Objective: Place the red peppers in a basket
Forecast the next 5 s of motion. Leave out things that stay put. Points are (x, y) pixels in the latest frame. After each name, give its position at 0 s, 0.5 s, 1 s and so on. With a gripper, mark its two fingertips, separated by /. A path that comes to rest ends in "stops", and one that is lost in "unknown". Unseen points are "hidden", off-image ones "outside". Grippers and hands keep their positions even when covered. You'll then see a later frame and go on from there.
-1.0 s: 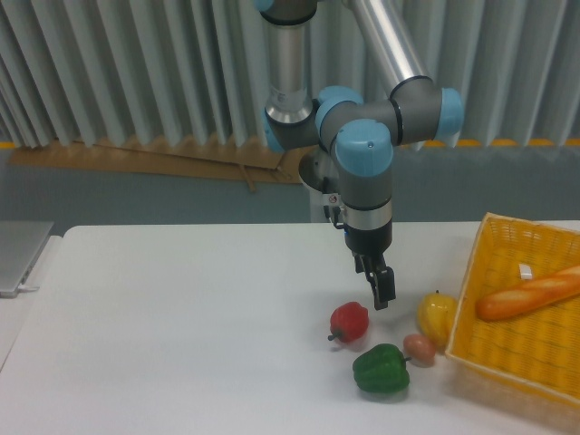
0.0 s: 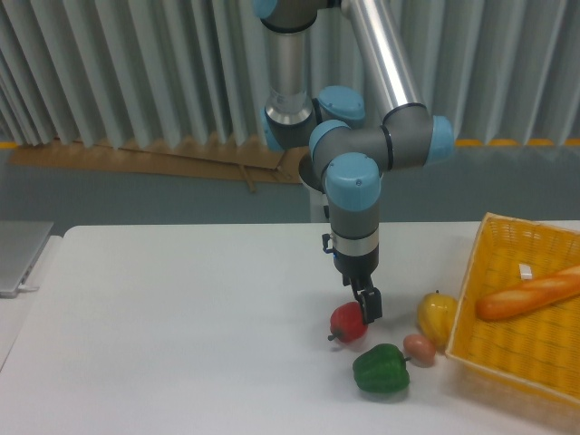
red bell pepper: (349, 323) (349, 323) (349, 323) (347, 322) (345, 321) (349, 322) (348, 322) (349, 322) (351, 324) (360, 313) (385, 286)
gripper: (367, 320)/(349, 285) (366, 320)/(348, 286) (364, 322)/(346, 287) (361, 333)/(341, 298) (360, 332)/(343, 302) (368, 327)/(355, 306) (372, 332)/(351, 297) (365, 343)/(344, 308) (358, 338)/(345, 315) (361, 330)/(350, 313) (387, 298)/(377, 280)

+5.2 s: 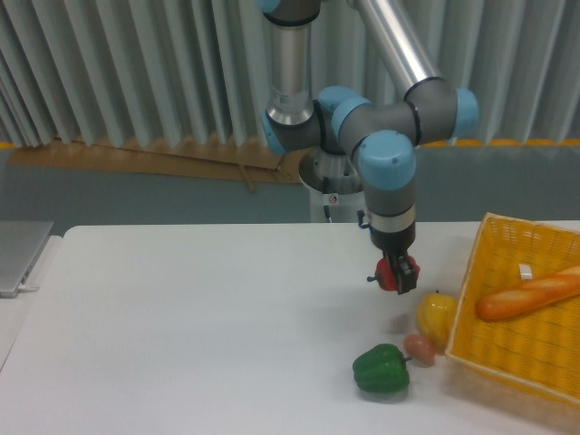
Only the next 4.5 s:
red bell pepper: (396, 274) (448, 261) (494, 258) (520, 289) (525, 320) (519, 334) stops
gripper: (402, 287)/(393, 268) (441, 269)/(437, 250) (497, 266)/(493, 247) (525, 303)/(518, 283) (530, 334)/(522, 314) (530, 342)/(518, 310) (527, 343)/(511, 305) (491, 308)/(471, 272) (439, 291)/(420, 255) (392, 277)/(376, 241)

